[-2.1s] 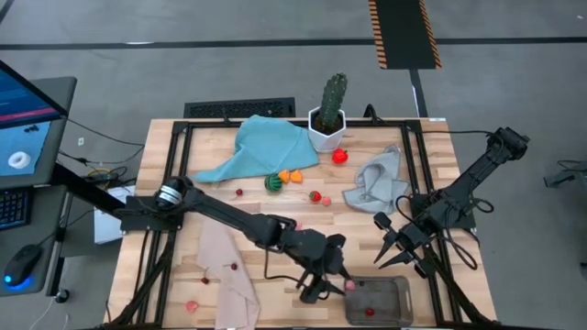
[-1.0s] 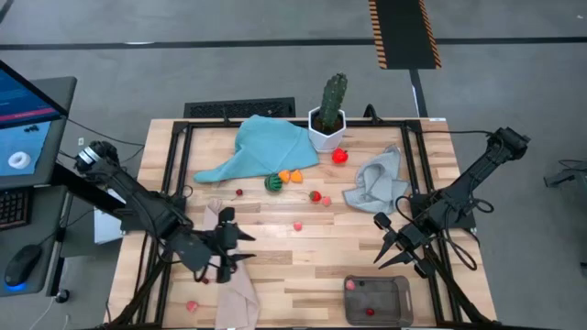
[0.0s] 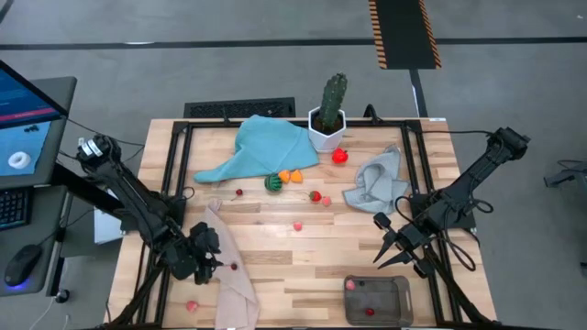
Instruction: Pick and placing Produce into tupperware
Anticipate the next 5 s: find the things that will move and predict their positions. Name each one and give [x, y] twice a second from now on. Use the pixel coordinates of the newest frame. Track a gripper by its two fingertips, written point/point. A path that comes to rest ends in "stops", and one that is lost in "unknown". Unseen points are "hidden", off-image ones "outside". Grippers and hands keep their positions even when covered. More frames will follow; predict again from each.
dark red cherry: [234, 266] [234, 266] [235, 271] [236, 277] [237, 275] [240, 272] [240, 271] [238, 276] stops
robot's left gripper: [221, 254]/[223, 265] [222, 258]/[223, 268] [226, 262]/[226, 273] [229, 265]/[230, 274] [230, 272]/[230, 273] [233, 271]/[233, 272] [233, 268]/[233, 272] [233, 266]/[234, 273] [232, 269]/[232, 275] [235, 262]/[235, 269] [235, 264]/[236, 270]

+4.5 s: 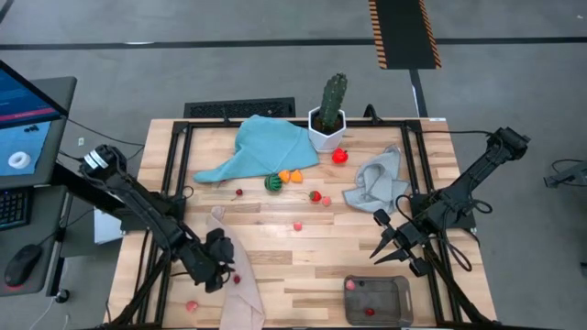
robot's left gripper: [235, 262]/[235, 269] [235, 264]/[236, 270] [235, 266]/[236, 273] [233, 265]/[233, 271] [231, 266]/[232, 272] [235, 264]/[237, 269] [236, 264]/[239, 269] [239, 265]/[239, 265] [242, 274]/[242, 274] [237, 275]/[240, 283] [233, 276]/[236, 285]

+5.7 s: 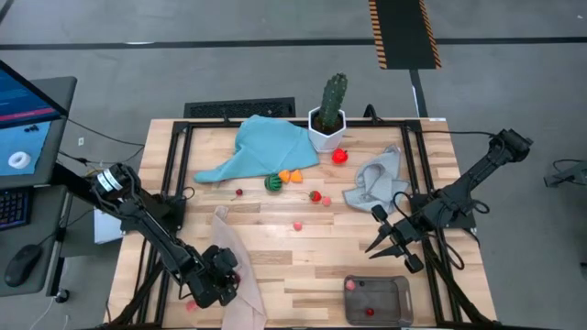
dark red cherry: [237, 279] [235, 276] [237, 275] [245, 273] [266, 269] [282, 267] [286, 269] stops
robot's left gripper: [236, 274]/[239, 281] [235, 272]/[238, 278] [237, 273]/[238, 275] [246, 274]/[247, 277] [270, 267]/[270, 270] [284, 265]/[285, 268] [288, 267]/[288, 271] stops
robot's right gripper: [369, 258]/[365, 252] [369, 258]/[365, 252] [369, 258]/[365, 252] [362, 263]/[358, 257] [339, 251]/[336, 245] [325, 247]/[323, 241] [304, 256]/[301, 249] [300, 257]/[296, 246] [292, 262]/[288, 252] [291, 260]/[289, 255] [291, 260]/[291, 259]

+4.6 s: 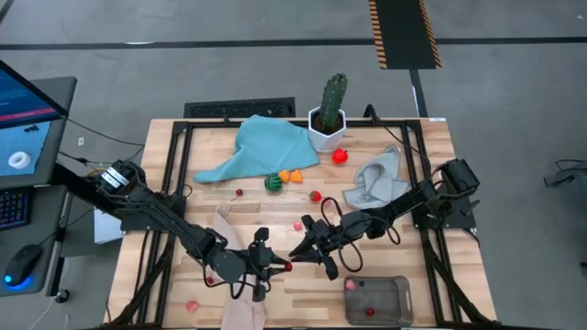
dark red cherry: [288, 266] [288, 266] [287, 266] [298, 278] [309, 290] [331, 286] [353, 283] [354, 289] [361, 309] stops
robot's left gripper: [291, 265]/[291, 269] [290, 265]/[290, 269] [289, 263]/[290, 267] [283, 267]/[283, 280] [274, 262]/[275, 275] [274, 261]/[275, 273] [274, 260]/[275, 273] [274, 260]/[275, 273] [274, 255]/[276, 268] [278, 292]/[272, 305] [242, 247]/[237, 259]
robot's right gripper: [291, 260]/[290, 256] [291, 260]/[291, 259] [291, 259]/[291, 259] [292, 260]/[292, 260] [312, 284]/[312, 284] [343, 279]/[343, 279] [357, 281]/[357, 280] [358, 289]/[358, 287] [355, 286]/[356, 282] [339, 269]/[339, 266] [332, 267]/[332, 263]

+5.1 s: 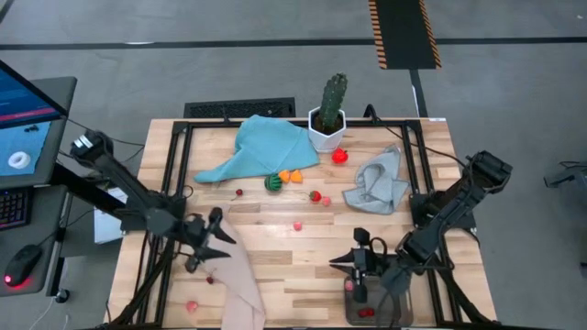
robot's left gripper: [235, 244]/[230, 255] [229, 246]/[225, 256] [226, 251]/[224, 259] [214, 241]/[219, 247] [210, 264]/[217, 271] [204, 273]/[212, 279] [203, 275]/[211, 281] [205, 276]/[213, 282] [205, 276]/[213, 282] [210, 277]/[218, 284] [201, 279]/[209, 285]
robot's right gripper: [330, 264]/[330, 260] [323, 255]/[323, 252] [323, 256]/[323, 252] [322, 248]/[323, 244] stops

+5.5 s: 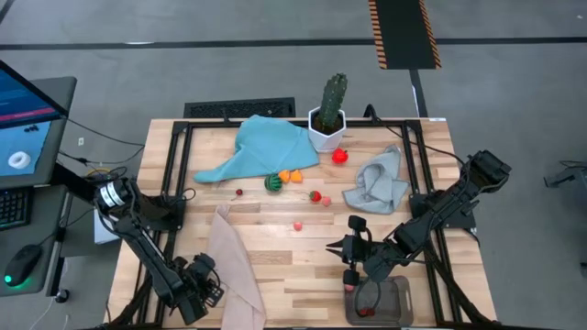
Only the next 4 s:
dark red cherry: hidden hidden hidden hidden hidden hidden [271, 260] [278, 262] [287, 254]
robot's left gripper: [201, 277]/[210, 284] [199, 271]/[207, 278] [199, 269]/[206, 276] [203, 272]/[205, 275] [216, 274]/[219, 277] [250, 265]/[252, 268] [272, 259]/[274, 263] [280, 259]/[282, 263] [289, 252]/[290, 256]
robot's right gripper: [327, 249]/[327, 245] [327, 249]/[327, 245] [326, 249]/[327, 245] [326, 249]/[327, 245] [326, 249]/[326, 245] [311, 251]/[311, 247] [309, 273]/[308, 268] [304, 262]/[302, 248] [298, 257]/[297, 244]

